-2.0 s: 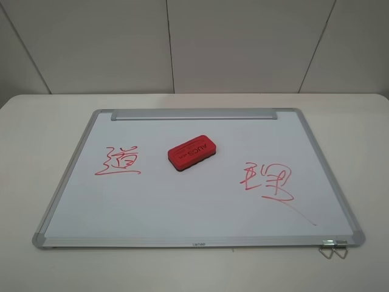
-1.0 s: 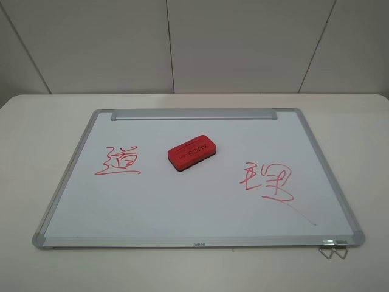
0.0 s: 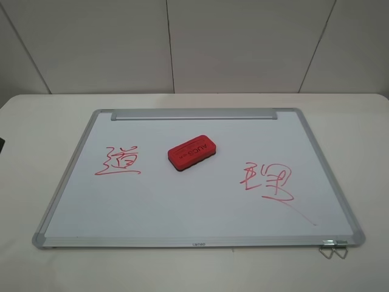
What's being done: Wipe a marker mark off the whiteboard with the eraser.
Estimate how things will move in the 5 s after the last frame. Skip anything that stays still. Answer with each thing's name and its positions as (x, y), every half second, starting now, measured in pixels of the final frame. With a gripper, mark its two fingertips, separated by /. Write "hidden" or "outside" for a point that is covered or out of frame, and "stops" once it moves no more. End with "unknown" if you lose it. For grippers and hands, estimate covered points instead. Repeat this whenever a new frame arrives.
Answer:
red whiteboard eraser: (192, 153) (192, 153) (192, 153) (192, 153) (192, 153) (192, 153) (192, 153) (188, 149) (167, 128) (119, 141) (94, 150)
black robot gripper: (1, 143)/(2, 146) (95, 132)/(98, 135) (160, 141)/(163, 144) (189, 148)/(192, 150) (185, 141)/(202, 159) (185, 142)/(204, 162) (184, 144)/(203, 163) (180, 142)/(196, 156) (156, 123)/(178, 132) (107, 137)/(132, 145) (81, 148)/(108, 153)

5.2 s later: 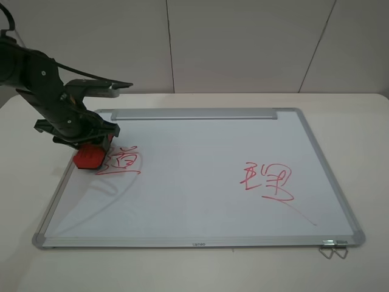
red whiteboard eraser: (94, 149) (98, 154) (135, 153) (154, 155) (134, 162) (99, 169) (118, 174) (129, 181) (115, 186) (95, 190) (95, 195)
black robot gripper: (81, 147)/(108, 150) (85, 152)/(111, 157) (122, 151)/(148, 156) (141, 153)/(168, 159) (120, 160)/(148, 166) (85, 167)/(113, 173) (105, 171)/(131, 179) (116, 178)/(142, 187) (100, 183)/(129, 190) (79, 188)/(111, 192) (67, 188)/(111, 193)

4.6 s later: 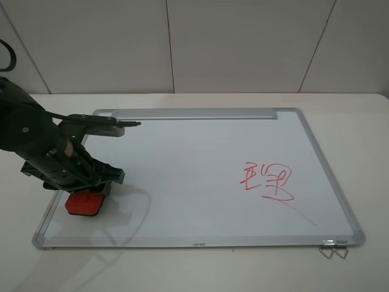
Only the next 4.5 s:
red whiteboard eraser: (91, 190) (96, 196) stops
black robot gripper: (75, 189)/(107, 193) (65, 188)/(112, 193) (54, 152)/(91, 156) (47, 131)/(78, 134) outside outside outside outside outside outside

